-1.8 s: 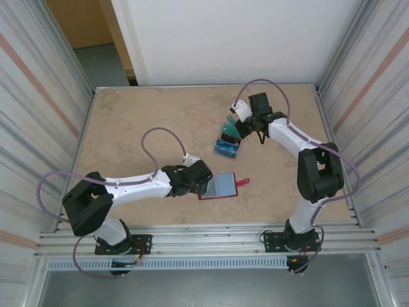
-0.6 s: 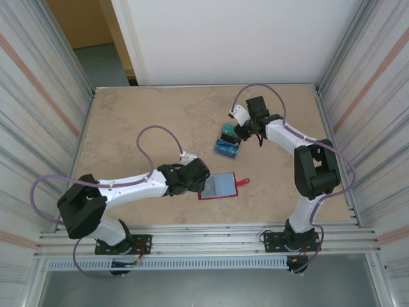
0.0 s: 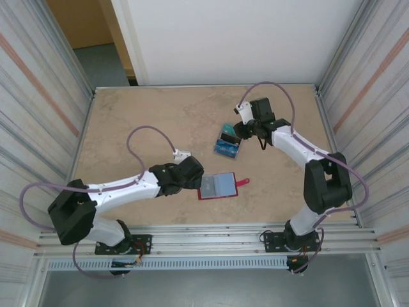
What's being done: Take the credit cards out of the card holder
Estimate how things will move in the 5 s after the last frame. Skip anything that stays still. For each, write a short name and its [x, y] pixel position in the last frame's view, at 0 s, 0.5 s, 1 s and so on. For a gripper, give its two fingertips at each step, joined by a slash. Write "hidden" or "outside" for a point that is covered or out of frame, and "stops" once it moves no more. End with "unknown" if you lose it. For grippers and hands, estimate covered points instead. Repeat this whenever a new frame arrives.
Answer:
red card holder: [218, 186] [217, 186] [217, 186] [217, 186] [218, 186] [218, 186] [218, 186] [219, 186] [218, 186] [209, 189] [209, 189]
robot's left gripper: [173, 171]/[196, 173] [162, 173]/[185, 170] [156, 175]/[178, 169] [151, 177]/[172, 170] [144, 179]/[164, 170] [143, 180]/[163, 171] [143, 181]/[163, 172] [143, 181]/[163, 172] [146, 179]/[166, 171] [150, 176]/[172, 169] [151, 174]/[173, 168]
robot's right gripper: [236, 128]/[242, 124] [223, 152]/[234, 147] [210, 175]/[230, 165] [194, 189]/[213, 175] [202, 188]/[217, 179] [202, 193]/[214, 185] [200, 194]/[212, 187] [202, 192]/[211, 187] [207, 189]/[210, 187] [203, 190]/[207, 188] [208, 186]/[216, 183]

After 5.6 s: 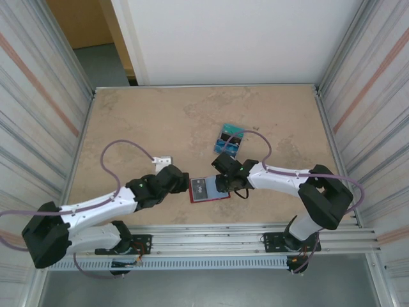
robot's left gripper: [162, 176]/[184, 174] [172, 180]/[195, 183] [169, 186]/[192, 187] stops
robot's right gripper: [220, 185]/[228, 184] [217, 181]/[223, 181] [212, 183]/[217, 183] [206, 185]/[210, 185] [205, 187]/[209, 187] [205, 188]/[208, 188] [205, 187]/[207, 188] [206, 187]/[207, 188] [208, 187]/[208, 187] [212, 187]/[213, 187] [214, 186]/[214, 186]

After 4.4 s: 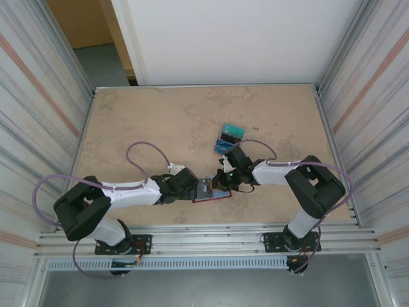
black VIP card: [204, 188] [205, 188] [207, 187] [207, 187] [208, 186] [209, 185] [209, 185] [210, 184] [217, 164] [223, 144] [227, 135]
robot's left gripper: [170, 186]/[192, 187] [170, 186]/[192, 187] [171, 182]/[193, 184] [179, 178]/[201, 182] [179, 179]/[201, 184] [179, 179]/[201, 184] [180, 179]/[202, 183] [180, 179]/[202, 183] [179, 171]/[202, 176] [180, 163]/[203, 167] [176, 162]/[199, 164]
robot's right gripper: [212, 187]/[212, 187] [214, 186]/[214, 186] [214, 186]/[214, 186] [214, 186]/[214, 186] [214, 184]/[214, 184] [210, 182]/[212, 183] [210, 183]/[211, 184] [215, 181]/[215, 181] [221, 172]/[221, 172] [228, 144]/[228, 144] [229, 133]/[229, 132]

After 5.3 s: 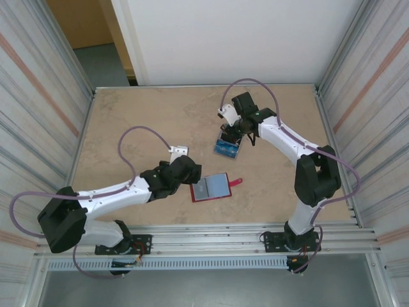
robot's left gripper: [173, 162]/[196, 164] [173, 162]/[196, 164] [172, 161]/[195, 163] [172, 162]/[195, 163] [171, 162]/[194, 163] [161, 165]/[184, 163] [144, 172]/[166, 164] [137, 176]/[158, 167] stops
robot's right gripper: [230, 131]/[230, 131] [231, 131]/[231, 131] [231, 134]/[231, 134] [229, 137]/[232, 134] [228, 135]/[233, 131] [220, 146]/[232, 140] [203, 169]/[219, 160] [198, 185]/[212, 177] [196, 188]/[209, 181] [193, 191]/[205, 184] [194, 194]/[206, 186]

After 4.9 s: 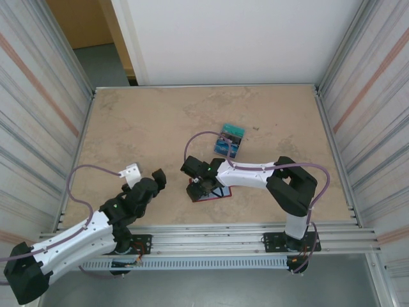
robot's left gripper: [137, 178]/[157, 169] [137, 179]/[158, 170] [138, 178]/[159, 169] [140, 178]/[161, 170] [143, 172]/[166, 166] [146, 170]/[168, 165] [150, 168]/[172, 164] [167, 168]/[190, 168] [177, 173]/[199, 176] [175, 181]/[197, 184] [175, 182]/[197, 185]
robot's right gripper: [194, 194]/[206, 186] [194, 195]/[206, 187] [194, 195]/[205, 187] [196, 192]/[204, 187] [199, 190]/[207, 186] [205, 187]/[214, 182] [216, 182]/[225, 178] [226, 179]/[236, 176] [229, 174]/[238, 174] [218, 182]/[223, 182] [212, 186]/[217, 186]

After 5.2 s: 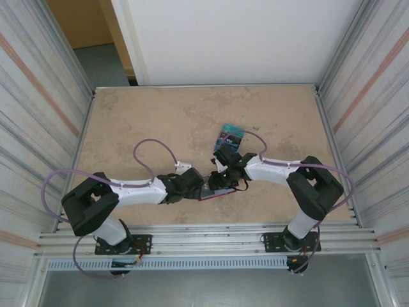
black VIP card: [205, 187] [205, 187] [204, 186] [206, 184] [211, 182] [212, 182] [212, 182] [213, 182] [213, 182] [216, 180] [220, 178]
robot's left gripper: [175, 182]/[197, 185] [175, 182]/[197, 185] [173, 182]/[195, 185] [173, 182]/[195, 185] [173, 182]/[195, 184] [176, 176]/[198, 180] [182, 174]/[203, 179] stops
robot's right gripper: [211, 187]/[216, 187] [209, 186]/[213, 186] [210, 186]/[210, 186] [213, 183]/[213, 183] [219, 182]/[219, 182] [219, 182]/[219, 182] [219, 182]/[220, 182] [220, 182]/[221, 183] [217, 180]/[221, 181] [218, 179]/[218, 179] [224, 177]/[224, 177]

